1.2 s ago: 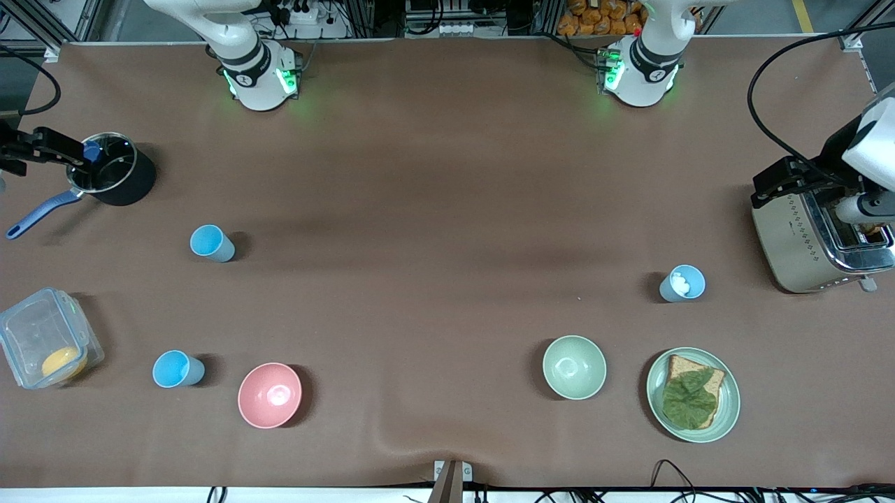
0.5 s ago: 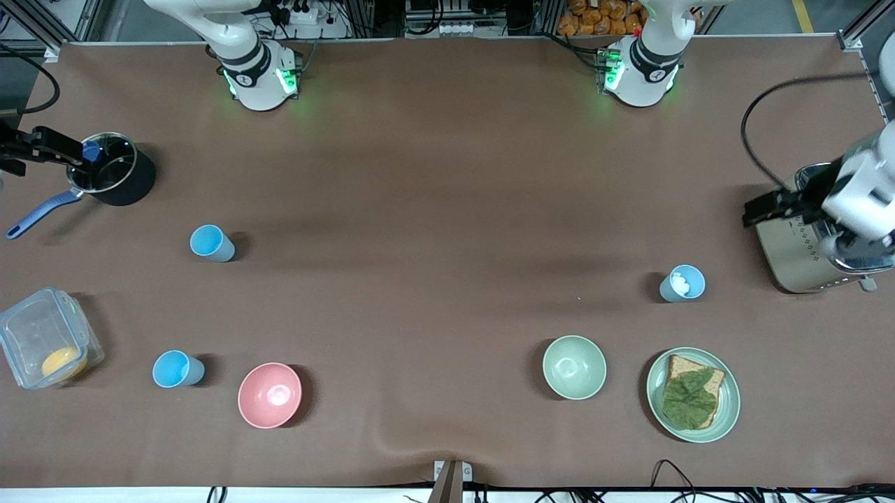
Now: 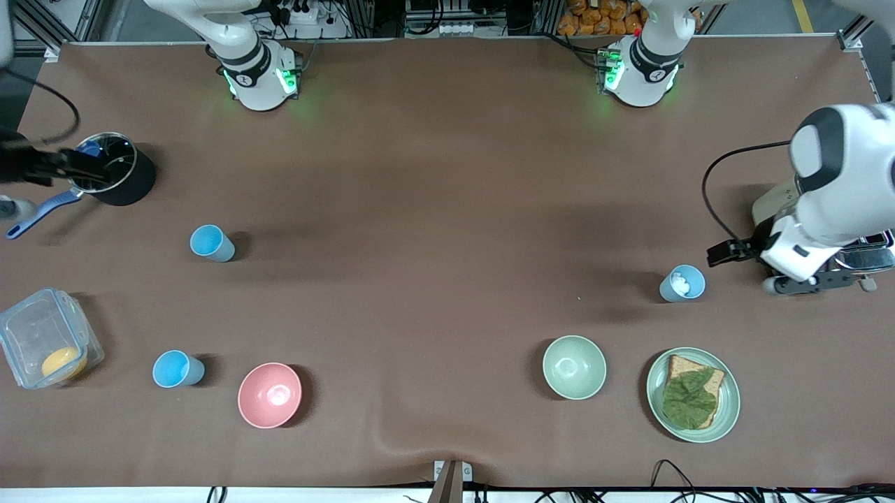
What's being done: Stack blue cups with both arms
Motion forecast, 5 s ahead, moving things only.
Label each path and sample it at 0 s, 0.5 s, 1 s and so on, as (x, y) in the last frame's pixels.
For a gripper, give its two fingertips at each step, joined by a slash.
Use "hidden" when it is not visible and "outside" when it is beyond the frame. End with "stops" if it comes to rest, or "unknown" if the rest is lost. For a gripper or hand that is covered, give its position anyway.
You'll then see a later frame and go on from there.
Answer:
blue cup: (211, 243) (211, 243) (211, 243) (211, 243) (211, 243) (211, 243) (213, 245) (214, 246) (230, 245) (281, 241) (377, 216)
pale blue cup with white contents: (682, 284) (682, 284) (682, 284) (675, 287) (612, 280) (508, 246) (461, 227) (436, 218) stops
robot's left gripper: (711, 264)/(754, 259) (693, 280)/(724, 275) (686, 286)/(710, 283) (690, 287)/(691, 287) (632, 285)/(633, 284) (513, 240)/(515, 240) (462, 222)/(464, 222) (446, 212)/(447, 212) (435, 223)/(450, 216) (438, 239)/(472, 219) (550, 266)/(594, 249)
robot's right gripper: (55, 182)/(109, 179) (70, 201)/(116, 204) (111, 240)/(152, 242) (151, 259)/(188, 259) (171, 250)/(206, 250) (172, 248)/(206, 247) (185, 247)/(209, 247) (200, 248)/(202, 248) (209, 242)/(211, 242) (270, 238)/(271, 239) (370, 210)/(372, 211)

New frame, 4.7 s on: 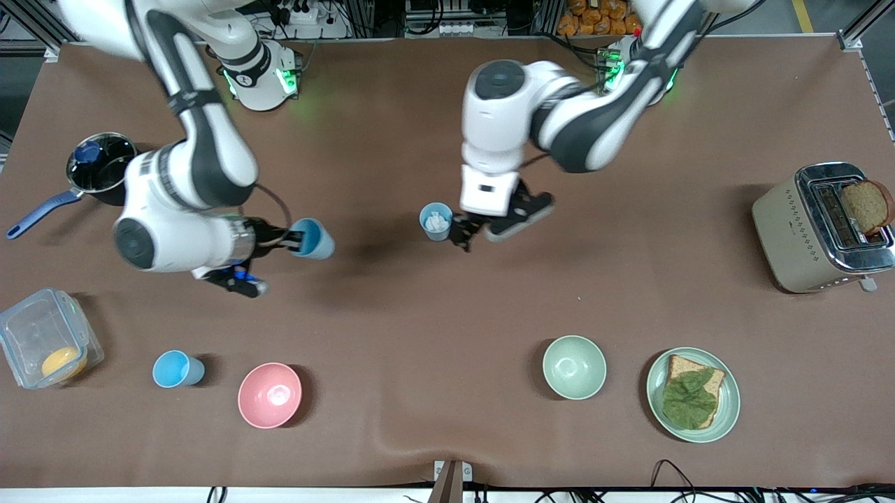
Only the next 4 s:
blue cup: (312, 239) (412, 205) (434, 211) stops
robot's left gripper: (467, 248)/(504, 228) (605, 271)/(653, 257) (681, 247)/(738, 239) (747, 218)/(808, 217) (783, 195)/(846, 197) (773, 177)/(835, 180) (758, 171)/(820, 174) stops
robot's right gripper: (303, 235)/(304, 235) (404, 198)/(406, 199) (422, 204)/(423, 204) (429, 201)/(431, 202) (425, 201)/(432, 205) (329, 199)/(370, 211) (158, 215)/(205, 215) (91, 192)/(136, 190) (97, 197)/(142, 193)

